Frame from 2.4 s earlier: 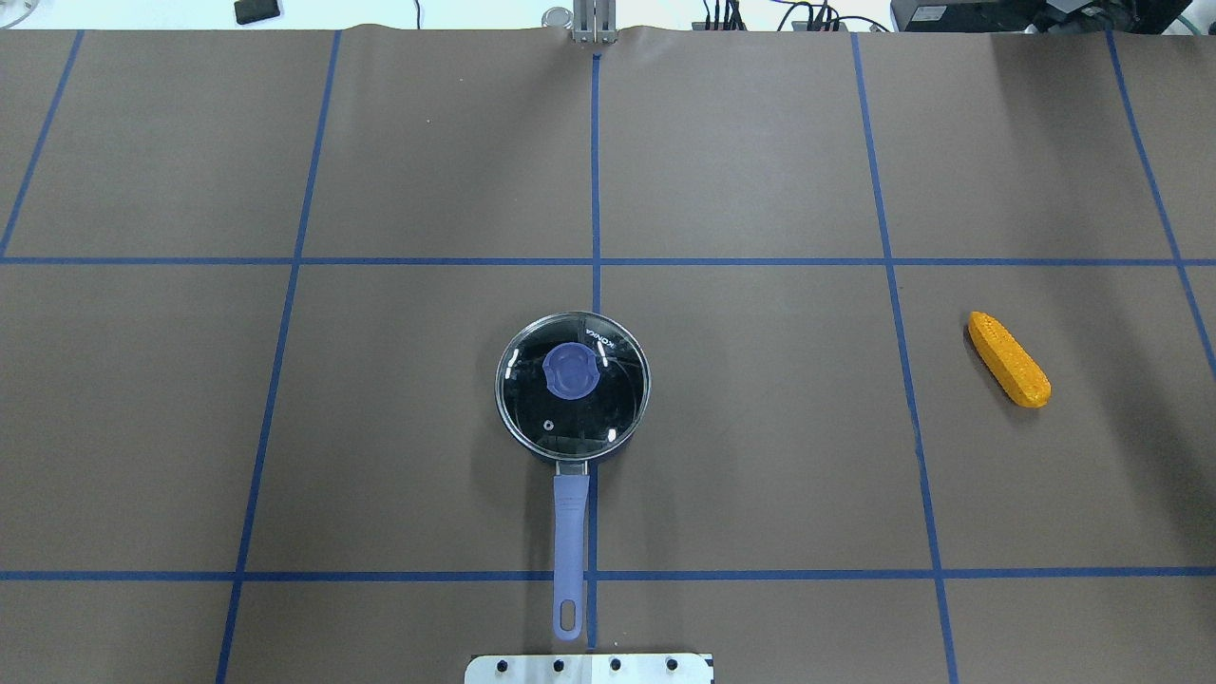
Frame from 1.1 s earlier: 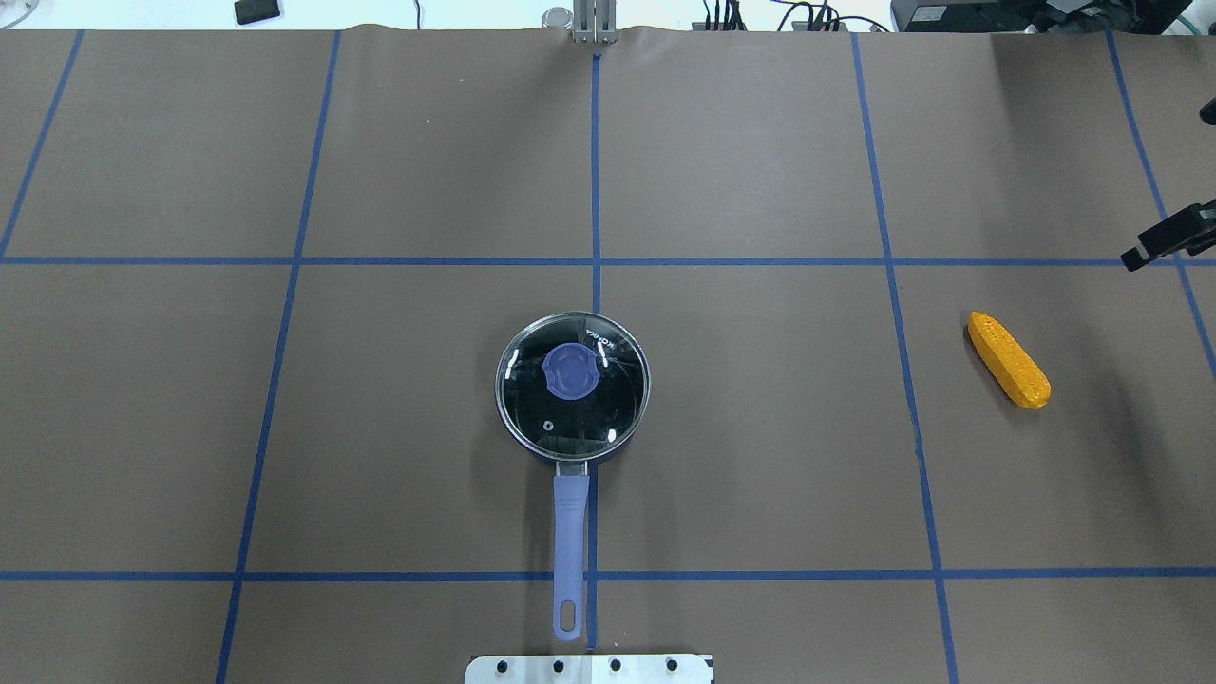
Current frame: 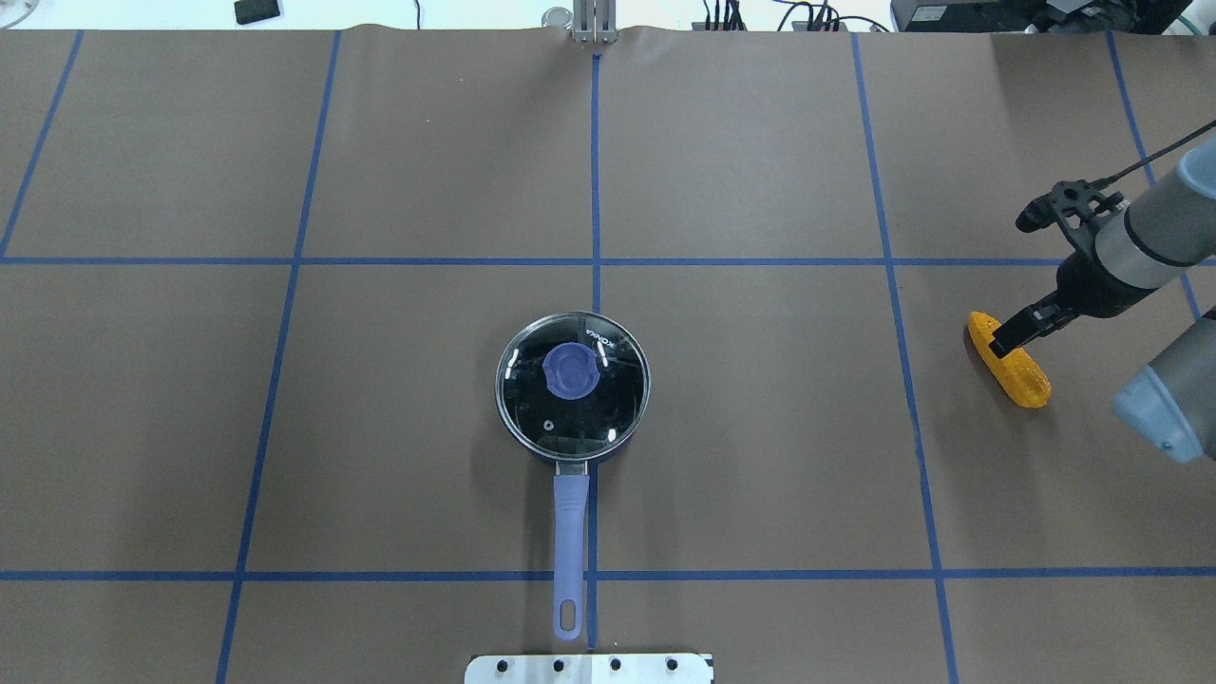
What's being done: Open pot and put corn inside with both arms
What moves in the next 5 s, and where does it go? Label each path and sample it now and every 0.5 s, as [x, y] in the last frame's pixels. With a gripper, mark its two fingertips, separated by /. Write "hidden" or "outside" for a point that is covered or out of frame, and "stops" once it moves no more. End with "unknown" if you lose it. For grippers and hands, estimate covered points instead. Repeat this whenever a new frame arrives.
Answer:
yellow corn cob: [1009, 359] [1009, 359] [1005, 359] [994, 358] [983, 357] [963, 305] [948, 266] [945, 252] stops
robot's left gripper: outside outside/[85, 285] [50, 321]/[152, 299] [60, 326]/[163, 305] [121, 345]/[222, 323] [300, 350]/[398, 325] [405, 338]/[497, 315] [481, 345]/[565, 322] [530, 354]/[610, 330] [536, 365]/[614, 342] [538, 380]/[614, 359]
robot's right gripper: [997, 351]/[1050, 324] [975, 372]/[1028, 343] [971, 372]/[1020, 345] [974, 369]/[995, 358] [959, 360]/[980, 349] [936, 302]/[959, 294] [921, 264]/[946, 256] [918, 252]/[943, 245] stops

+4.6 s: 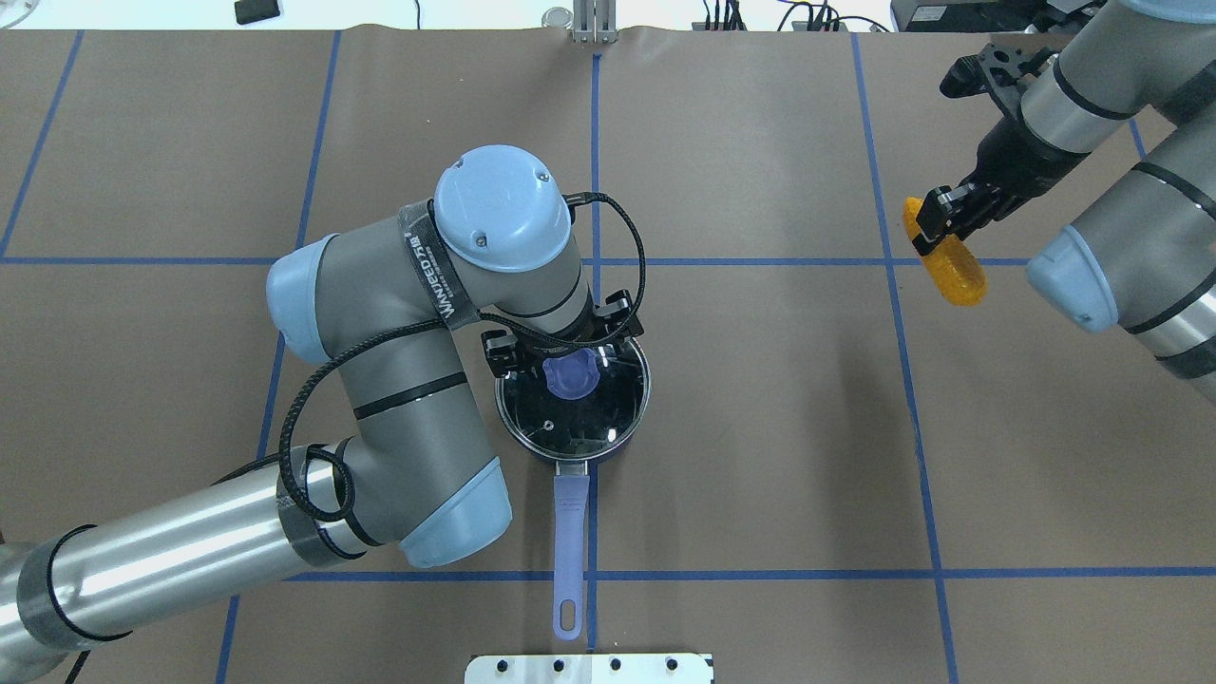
glass lid with blue knob: [572, 386] [572, 386] [575, 386] [566, 390] [444, 398] [326, 403] [234, 389] [173, 384] [153, 386] stops
yellow corn cob: [944, 251] [944, 251] [942, 249] [936, 245] [888, 243] [834, 245] [740, 278] [667, 319] [621, 357] [585, 381] [579, 392]
robot's left gripper: [536, 369]/[614, 347] [540, 381]/[613, 361] [554, 381]/[602, 368] [545, 384]/[596, 371] [428, 397]/[482, 393] [291, 394]/[344, 397] [183, 379]/[230, 386] [141, 371]/[184, 379] [119, 375]/[159, 383] stops
robot's right gripper: [918, 251]/[943, 243] [917, 250]/[943, 243] [916, 249]/[941, 242] [910, 244]/[936, 237] [874, 225]/[902, 220] [806, 231]/[837, 229] [711, 261]/[743, 260] [638, 301]/[672, 300] [593, 341]/[626, 339] [565, 359]/[596, 358] [545, 357]/[603, 354]

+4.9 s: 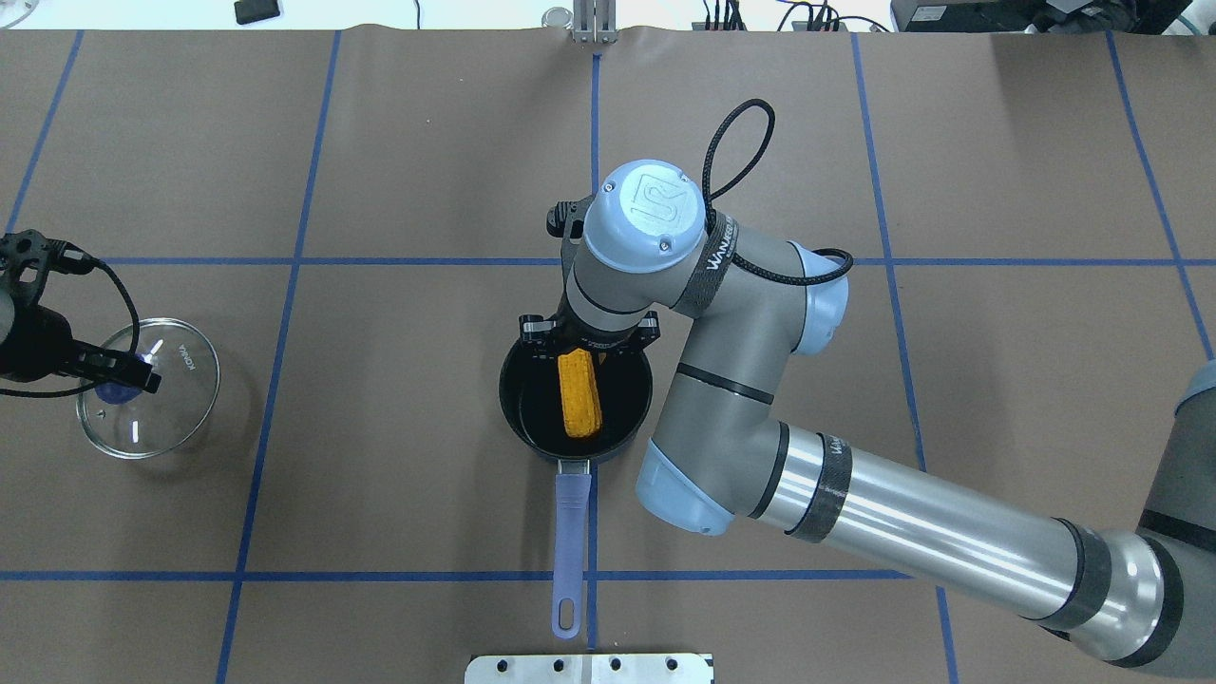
robot's left gripper: [115, 376]/[155, 384] [118, 378]/[158, 385] [122, 378]/[162, 385] [122, 378]/[163, 385] [109, 371]/[172, 382] [16, 362]/[79, 369] outside outside outside outside outside
robot's right gripper: [552, 360]/[598, 358] [540, 324]/[617, 322] [544, 308]/[622, 307] [546, 306]/[624, 305] [558, 296]/[636, 297] [645, 268]/[719, 265] [810, 215]/[876, 204] [989, 181]/[1052, 168] [1115, 191]/[1177, 176] [1134, 199]/[1198, 184] [1136, 202]/[1201, 186]

